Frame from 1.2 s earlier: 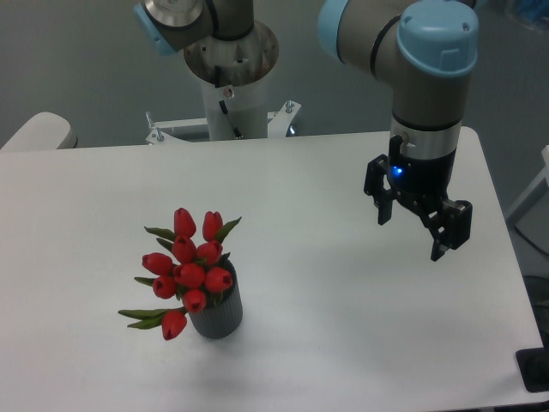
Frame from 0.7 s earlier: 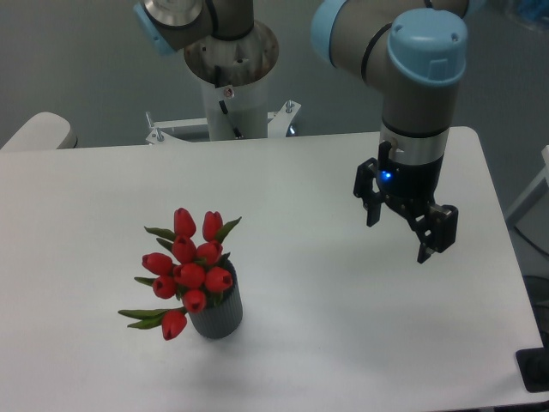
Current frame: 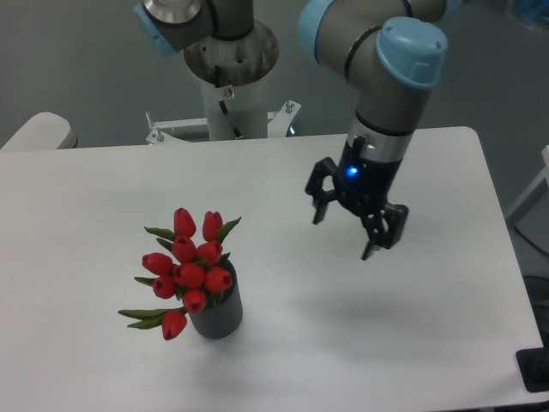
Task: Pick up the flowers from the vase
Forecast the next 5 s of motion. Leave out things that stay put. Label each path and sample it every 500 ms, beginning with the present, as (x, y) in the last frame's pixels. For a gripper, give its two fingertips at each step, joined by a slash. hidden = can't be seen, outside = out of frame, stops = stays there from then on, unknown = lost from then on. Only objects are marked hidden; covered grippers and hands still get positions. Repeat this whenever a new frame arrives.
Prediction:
gripper: (367, 254)/(321, 222) (299, 247)/(257, 213) (259, 254)/(218, 218) (249, 269)/(209, 232) (250, 280)/(210, 243) (240, 292)/(201, 253) (229, 293)/(191, 253) (225, 295)/(189, 256) (213, 292)/(191, 268) (209, 289)/(196, 275) (210, 287)/(199, 275)

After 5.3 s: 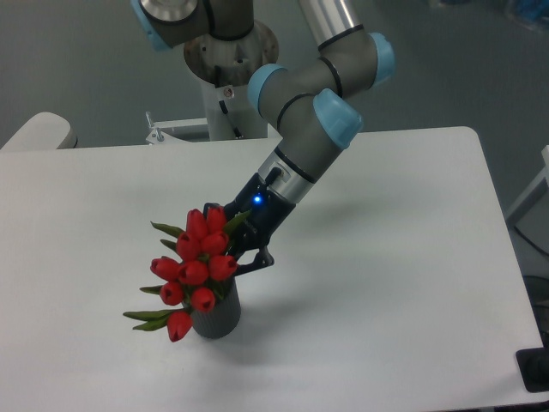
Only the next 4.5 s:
red tulip bouquet: (192, 270) (193, 259) (197, 246) (207, 233) (218, 215) (248, 203) (342, 239) (417, 267) (425, 267) (432, 266)
gripper: (210, 283)/(199, 271) (208, 271)/(195, 259) (209, 264)/(194, 252) (220, 256)/(204, 244) (224, 238)/(207, 226) (242, 227)/(223, 215) (336, 264)/(316, 254) (404, 288)/(384, 279) (427, 284)/(407, 276) (421, 284)/(401, 276)

